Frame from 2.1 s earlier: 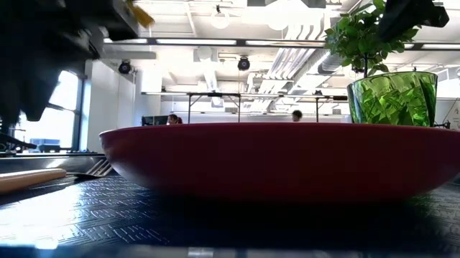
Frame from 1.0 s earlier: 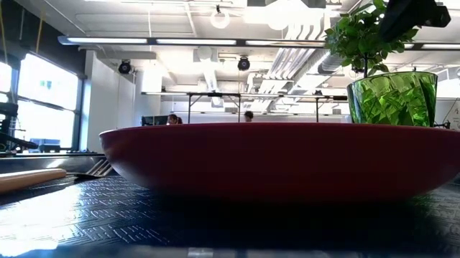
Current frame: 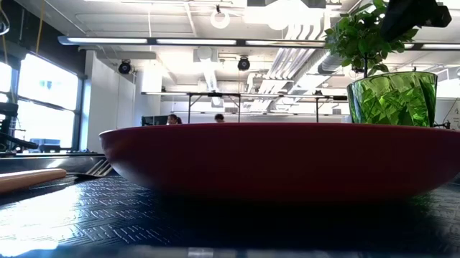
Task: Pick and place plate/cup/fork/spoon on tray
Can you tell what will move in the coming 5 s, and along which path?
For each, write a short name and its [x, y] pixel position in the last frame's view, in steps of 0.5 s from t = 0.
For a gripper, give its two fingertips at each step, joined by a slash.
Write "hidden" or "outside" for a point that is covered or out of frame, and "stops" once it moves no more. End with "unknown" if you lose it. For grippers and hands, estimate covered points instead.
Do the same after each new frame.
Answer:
spoon with wooden handle: hidden hidden [1, 151] [7, 127] [27, 83] [66, 44] [81, 26] [52, 66] [47, 126] [48, 157] [52, 176]
robot's left gripper: outside outside outside outside [14, 86]/[24, 82] [78, 67]/[87, 62] [104, 28]/[113, 20] [70, 96]/[80, 90] [65, 140]/[75, 137] [81, 161]/[91, 158] [84, 176]/[94, 173]

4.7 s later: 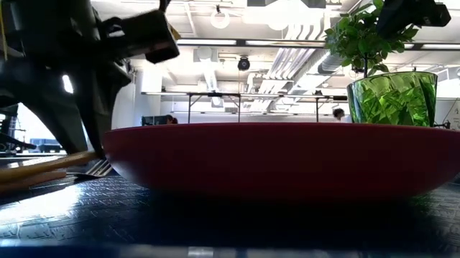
spoon with wooden handle: [52, 166] [53, 183] [53, 187] [51, 187] [50, 186] stops
robot's left gripper: [88, 163]/[98, 160] [88, 184]/[98, 181] [79, 188]/[100, 183] [73, 190]/[96, 184] [71, 188]/[94, 183] [73, 186]/[97, 180] [72, 186]/[96, 180] [64, 175]/[88, 171] [64, 156]/[87, 152] [111, 59]/[125, 51] outside
robot's right gripper: [378, 47]/[383, 52] [378, 47]/[383, 52] [378, 47]/[383, 52] [378, 47]/[383, 52] [378, 47]/[383, 52] [379, 46]/[383, 52] [379, 46]/[383, 52] [380, 46]/[384, 51] [380, 46]/[384, 51] [376, 41]/[380, 47] [359, 21]/[362, 28]

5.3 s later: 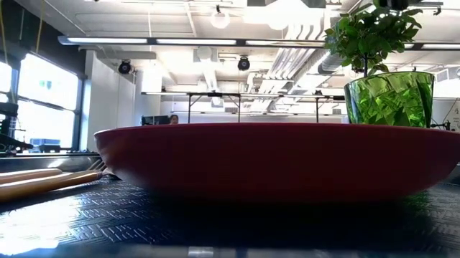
robot's left gripper: outside outside [101, 26]/[92, 16] [94, 63]/[84, 54] [94, 72]/[85, 64] [97, 73]/[89, 65] stops
robot's right gripper: [339, 1]/[342, 9] outside outside outside outside outside [372, 16]/[370, 23] [368, 47]/[365, 54] [367, 67]/[364, 73] stops

